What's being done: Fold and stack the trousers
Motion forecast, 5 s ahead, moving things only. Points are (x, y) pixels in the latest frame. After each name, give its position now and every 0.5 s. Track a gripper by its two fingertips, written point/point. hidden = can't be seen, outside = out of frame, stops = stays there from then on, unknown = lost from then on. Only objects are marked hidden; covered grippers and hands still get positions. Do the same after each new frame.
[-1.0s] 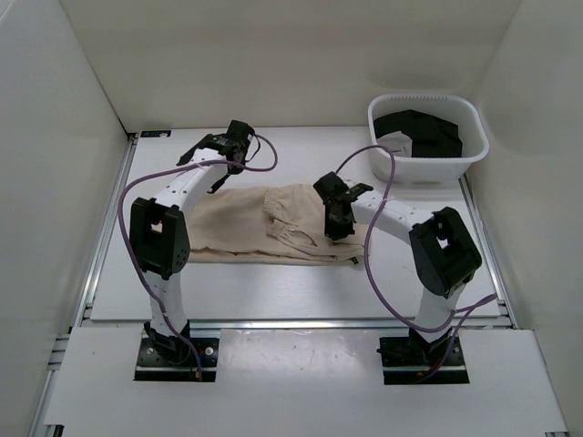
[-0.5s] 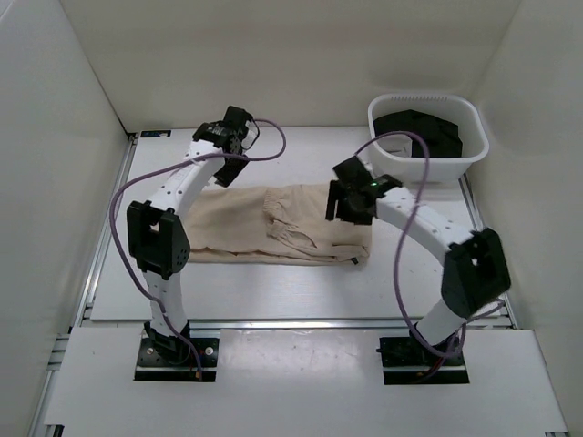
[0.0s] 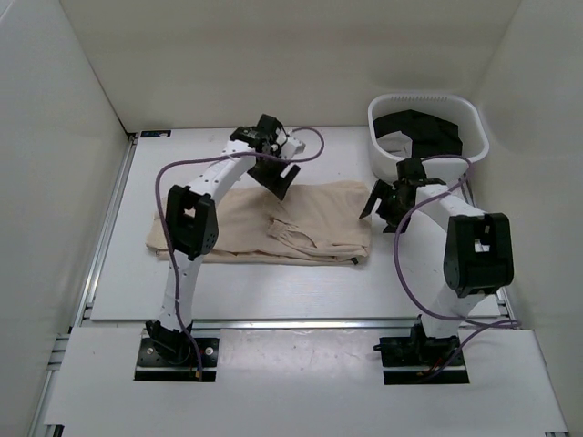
beige trousers: (267, 226) (265, 228) (288, 232) (336, 236) (308, 239) (293, 243) (281, 244) (276, 244) (271, 241) (271, 239) (269, 236)
robot's left gripper: (264, 185)/(282, 197) (258, 214)/(276, 226) (260, 205)/(279, 220) (242, 225)/(262, 240) (242, 241)/(243, 242) (242, 240)/(242, 240) (229, 227)/(231, 227) (230, 228)/(231, 228) (203, 207)/(215, 209) (217, 182)/(232, 189) (227, 205)/(236, 208)
robot's right gripper: (362, 217)/(384, 229) (355, 227)/(362, 231) (383, 225)/(383, 225) (400, 181)/(400, 181) (303, 204)/(303, 204) (265, 215)/(265, 215) (250, 229)/(250, 229) (238, 224)/(238, 224) (222, 229)/(242, 220) (316, 212)/(316, 212) (330, 205)/(330, 205)

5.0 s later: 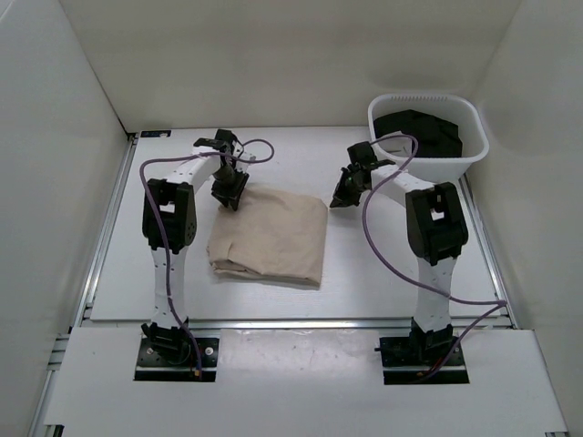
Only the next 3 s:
robot's left gripper: (227, 205)/(236, 208) (213, 194)/(229, 200) (213, 263)/(224, 268) (210, 246)/(225, 253) (113, 203)/(147, 198) (88, 234)/(121, 222) (92, 234)/(124, 221)
robot's right gripper: (330, 205)/(330, 205) (329, 193)/(329, 193) (308, 252)/(308, 252) (326, 238)/(328, 238) (375, 200)/(408, 207) (409, 206)/(443, 217) (410, 209)/(445, 220)

